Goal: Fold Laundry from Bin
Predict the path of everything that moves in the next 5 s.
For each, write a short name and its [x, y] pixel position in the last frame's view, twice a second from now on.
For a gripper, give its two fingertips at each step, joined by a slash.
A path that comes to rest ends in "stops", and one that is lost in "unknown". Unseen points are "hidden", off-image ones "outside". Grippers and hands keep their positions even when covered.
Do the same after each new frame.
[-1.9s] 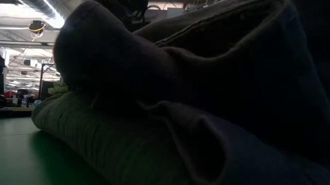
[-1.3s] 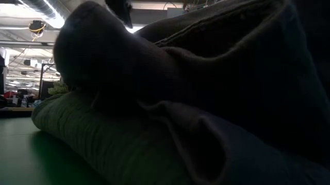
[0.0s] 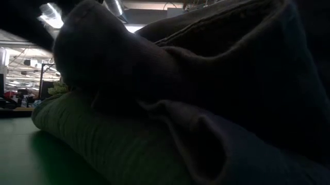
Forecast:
dark grey folded garment: [209, 85] [199, 87] [188, 88] [178, 90] [175, 90] [172, 90] [156, 85] [124, 70] [95, 53] [87, 36] [118, 18]
green folded cloth: [170, 141] [168, 143] [165, 145] [162, 146] [162, 146] [162, 146] [159, 145] [154, 143] stops
left gripper: [62, 58]/[103, 33] [65, 69]/[104, 42] [69, 81]/[105, 51] [72, 92]/[106, 59] [74, 89]/[102, 61] [76, 85]/[98, 63] [73, 80]/[88, 65] [63, 70]/[73, 61] [57, 46]/[67, 39] [57, 26]/[67, 21] outside
right gripper: outside outside outside outside outside outside outside outside [175, 56]/[183, 61] [151, 24]/[158, 28] [147, 12]/[154, 15]

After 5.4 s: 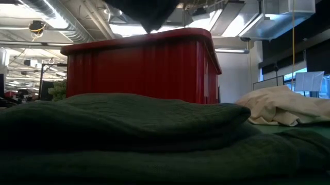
dark grey folded garment: [143, 3] [146, 25] [140, 47] hidden [131, 40] hidden hidden hidden hidden hidden hidden
left gripper: outside outside outside outside outside outside outside [76, 14]/[80, 12] [75, 19]/[80, 16] [63, 43]/[75, 40] [51, 75]/[80, 62]
right gripper: [144, 3]/[151, 4] [148, 23]/[154, 25] [150, 49]/[157, 50] [148, 36]/[160, 37] [141, 23]/[149, 24] [145, 20]/[149, 22] [142, 39]/[147, 40] [137, 55]/[143, 57] [140, 31]/[146, 32] outside [216, 91]/[222, 93]

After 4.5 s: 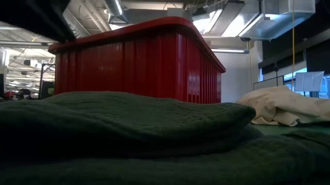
green folded cloth: [152, 143] [152, 143] [152, 143] [162, 143] [211, 136] [178, 92] [144, 49] [111, 5] [124, 8] [137, 10] [138, 16]
left gripper: [63, 43]/[75, 40] [51, 75]/[80, 62] [32, 101]/[80, 77] [52, 117]/[107, 96] [111, 113]/[155, 89] [109, 79]/[142, 61] [107, 45]/[129, 33] [106, 10]/[116, 5] [116, 9]/[124, 5] [126, 8]/[133, 5] [126, 13]/[133, 10]
right gripper: outside [216, 91]/[222, 93] [226, 113]/[263, 114] [219, 121]/[250, 122] [209, 108]/[227, 110] [187, 76]/[202, 78] [166, 45]/[177, 46] [144, 13]/[152, 14] [151, 12]/[158, 13] [157, 10]/[164, 11] [160, 18]/[167, 19]

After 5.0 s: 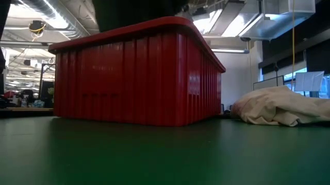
green folded cloth: [138, 16] [135, 28] [134, 33] [132, 37] [131, 40] [131, 40] [134, 43] hidden hidden hidden hidden
red plastic bin: [139, 75] [139, 75] [139, 75] [139, 75] [139, 75] [139, 75] [139, 75] [139, 75] [139, 75] [141, 79] [144, 83]
left gripper: [126, 13]/[133, 10] [128, 26]/[134, 23] [126, 26]/[134, 24] [125, 26]/[134, 25] [121, 27]/[130, 26] [114, 29]/[121, 28] [119, 43]/[125, 41] outside outside outside [122, 48]/[126, 46]
right gripper: [160, 18]/[167, 19] [162, 28]/[170, 29] [170, 21]/[179, 20] [178, 13]/[188, 11] [182, 15]/[191, 12] [179, 29]/[185, 30] [178, 47]/[184, 49] [176, 30]/[182, 31] [174, 3]/[179, 4] [177, 36]/[182, 36] [180, 63]/[185, 63]

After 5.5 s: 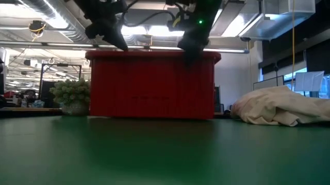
left gripper: [124, 52]/[128, 50] [126, 49]/[130, 47] outside outside outside [53, 17]/[58, 15] [48, 20]/[54, 18] [46, 45]/[53, 44] stops
right gripper: [186, 64]/[191, 64] [186, 67]/[190, 67] outside outside [240, 14]/[245, 15] [253, 25]/[258, 28] [278, 29]/[282, 32] [270, 37]/[273, 44] stops

